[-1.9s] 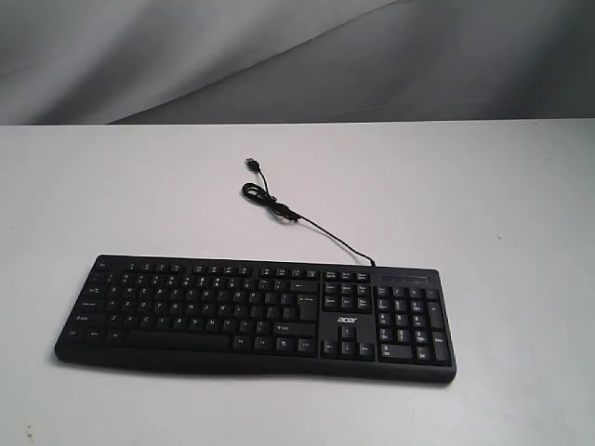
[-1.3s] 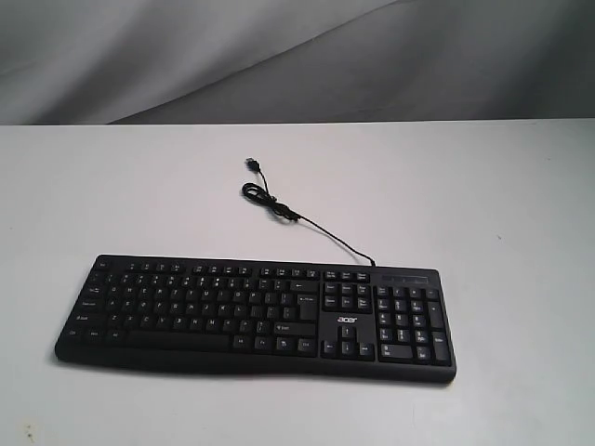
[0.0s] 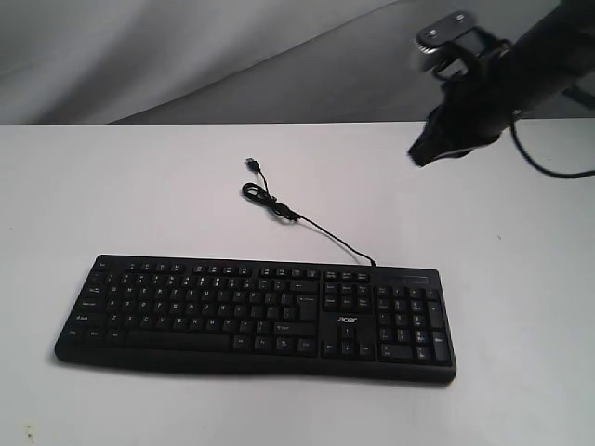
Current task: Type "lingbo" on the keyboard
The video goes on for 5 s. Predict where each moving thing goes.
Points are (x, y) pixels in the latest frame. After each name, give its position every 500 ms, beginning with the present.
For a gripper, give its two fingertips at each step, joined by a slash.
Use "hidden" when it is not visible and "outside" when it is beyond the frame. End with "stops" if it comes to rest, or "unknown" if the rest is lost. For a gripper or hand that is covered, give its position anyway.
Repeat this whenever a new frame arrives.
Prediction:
robot's right gripper: (413, 160)/(413, 160) (231, 272)/(231, 272) (216, 303)/(216, 303) (222, 312)/(222, 312) (227, 312)/(227, 312) (230, 313)/(230, 313) (229, 299)/(229, 299) (217, 295)/(217, 295) (217, 295)/(217, 295) (216, 294)/(216, 294) (183, 315)/(183, 315)

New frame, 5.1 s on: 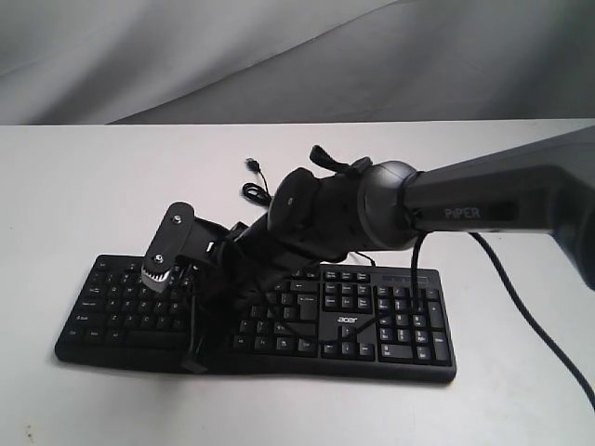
robot's right gripper: (183, 318)/(183, 318) (187, 320)/(187, 320) (184, 318)/(184, 318) (164, 309)/(164, 309) (164, 306)/(164, 306) (163, 307)/(163, 307) (164, 318)/(164, 318) (169, 326)/(169, 326) (190, 292)/(190, 292) (224, 290)/(224, 290) (229, 288)/(229, 288)

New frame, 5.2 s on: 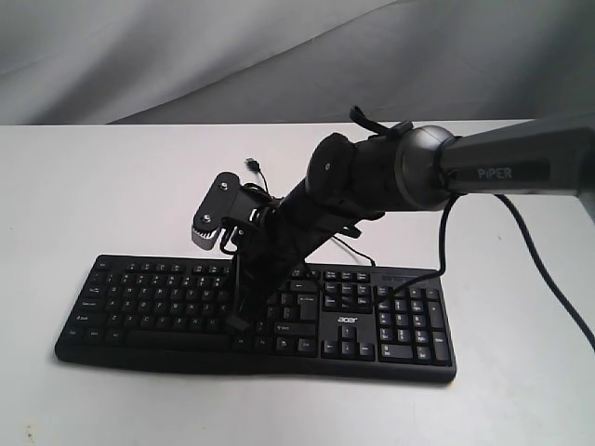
robot's right gripper: (229, 289)/(229, 289) (230, 289)/(230, 289) (232, 292)/(232, 292) (232, 296)/(232, 296) (232, 299)/(232, 299) (231, 300)/(231, 300) (218, 240)/(218, 240) outside outside stops

